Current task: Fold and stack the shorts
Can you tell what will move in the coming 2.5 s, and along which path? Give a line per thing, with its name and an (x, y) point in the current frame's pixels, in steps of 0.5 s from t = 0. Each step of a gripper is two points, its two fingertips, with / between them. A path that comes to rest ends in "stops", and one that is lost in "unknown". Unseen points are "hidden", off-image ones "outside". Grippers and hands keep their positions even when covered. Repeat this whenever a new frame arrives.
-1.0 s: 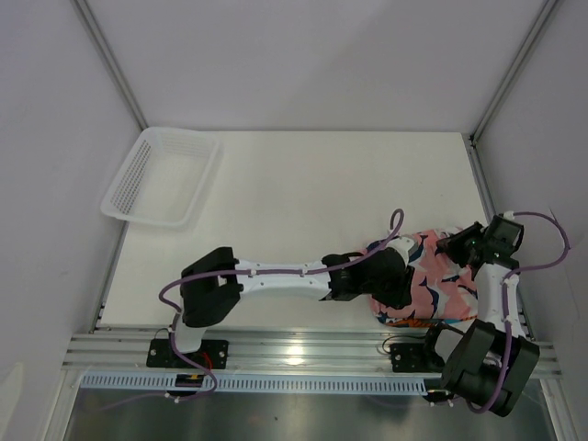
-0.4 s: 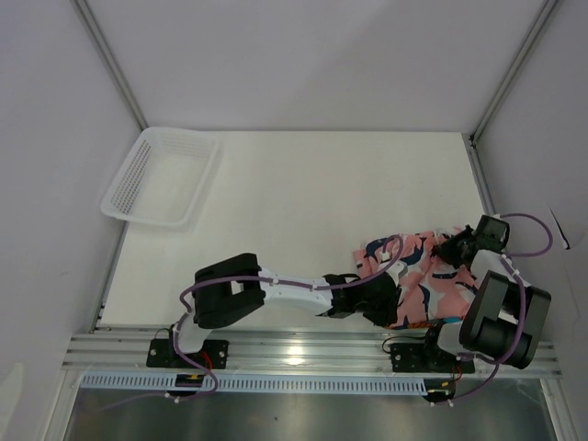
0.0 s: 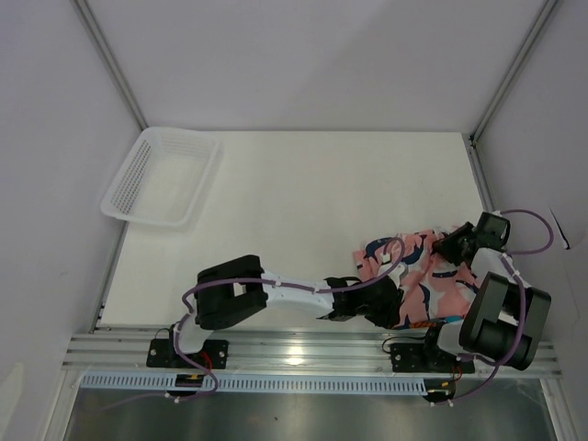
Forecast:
robot's left gripper: (390, 316)/(398, 321) (378, 286)/(398, 297) (283, 242)/(309, 246) (229, 253)/(254, 248) (213, 254)/(241, 248) (207, 259)/(236, 251)
robot's right gripper: (434, 243)/(437, 247) (436, 209)/(455, 230) (419, 209)/(444, 219) (369, 239)/(397, 236) (367, 244)/(396, 239) (365, 243)/(394, 238)

